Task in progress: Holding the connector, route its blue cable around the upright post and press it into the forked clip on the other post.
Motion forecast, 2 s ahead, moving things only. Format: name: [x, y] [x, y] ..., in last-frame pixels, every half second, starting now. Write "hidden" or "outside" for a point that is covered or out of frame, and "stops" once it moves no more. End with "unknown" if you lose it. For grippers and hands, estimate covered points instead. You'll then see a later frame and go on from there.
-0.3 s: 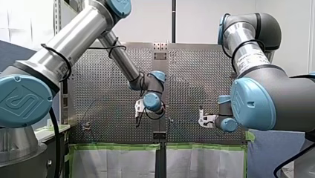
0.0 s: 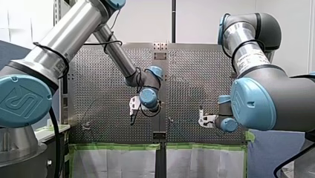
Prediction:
thin blue cable with connector: [175, 126] [173, 123] [170, 120] [167, 117] [163, 115]
robot's left gripper: [155, 107] [152, 103] [149, 95] [144, 89] [137, 87]

